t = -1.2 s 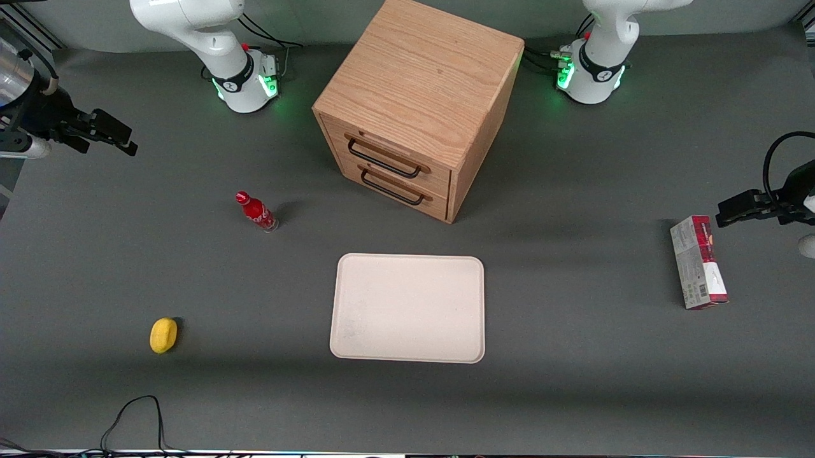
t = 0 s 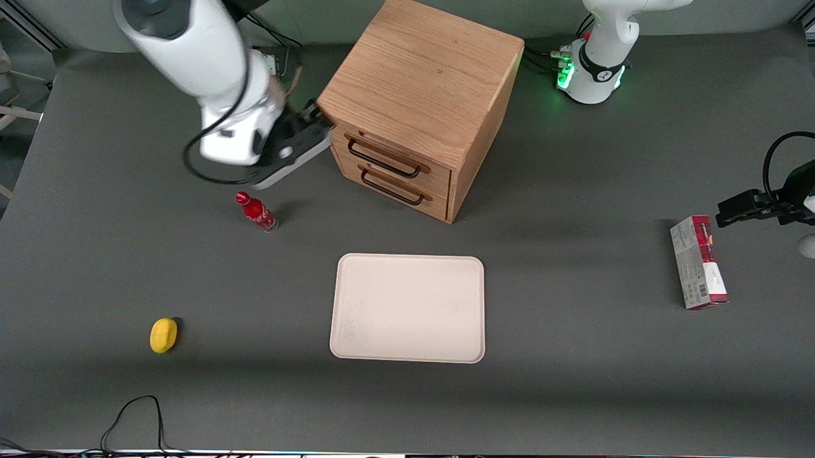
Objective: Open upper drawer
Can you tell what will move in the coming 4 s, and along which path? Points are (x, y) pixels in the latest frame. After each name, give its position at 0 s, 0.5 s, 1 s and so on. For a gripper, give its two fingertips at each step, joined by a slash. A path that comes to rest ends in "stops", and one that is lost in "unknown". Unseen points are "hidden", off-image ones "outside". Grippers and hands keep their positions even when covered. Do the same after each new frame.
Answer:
wooden upper drawer with black handle: (407, 117) (407, 117) (407, 117) (407, 117) (402, 128) (379, 169) (365, 193) stops
left gripper: (330, 129)/(321, 112) (377, 125)/(362, 116) (392, 149)/(375, 142) (392, 159)/(376, 151) (379, 176)/(372, 171) (351, 224)/(345, 219) (322, 247)/(316, 241) (260, 217)/(254, 205) (197, 186)/(192, 168)

